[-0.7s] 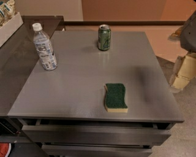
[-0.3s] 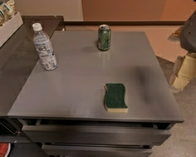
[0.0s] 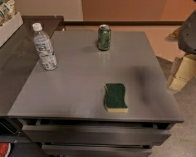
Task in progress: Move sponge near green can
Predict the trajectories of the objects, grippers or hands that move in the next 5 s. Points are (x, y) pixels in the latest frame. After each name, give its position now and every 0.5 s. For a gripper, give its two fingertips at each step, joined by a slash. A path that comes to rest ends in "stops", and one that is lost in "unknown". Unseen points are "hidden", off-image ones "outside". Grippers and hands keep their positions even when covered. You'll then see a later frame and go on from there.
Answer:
green and yellow sponge: (116, 98) (116, 98) (116, 98) (116, 98) (116, 98) (116, 98) (115, 98) (115, 94) (116, 82) (116, 72) (114, 64)
robot gripper: (170, 92)/(166, 39) (163, 96)/(159, 45) (152, 103)/(149, 52) (139, 111)/(138, 61) (127, 119)/(126, 70) (122, 122)/(121, 74) (118, 118)/(117, 78) (115, 108)/(115, 79) (113, 95)/(117, 70) (111, 83)/(117, 62) (109, 74)/(115, 57)

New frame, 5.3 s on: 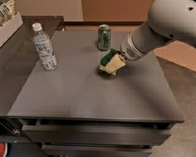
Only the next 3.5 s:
green and yellow sponge: (111, 62) (108, 57) (109, 54) (110, 53) (112, 52) (113, 52) (113, 53) (114, 55)
robot gripper: (105, 70)/(112, 54) (103, 65)/(110, 50) (103, 61)/(110, 48) (103, 59)/(111, 47) (105, 58)/(112, 46) (105, 57)/(113, 46) (104, 58)/(113, 46) (102, 60)/(114, 45)

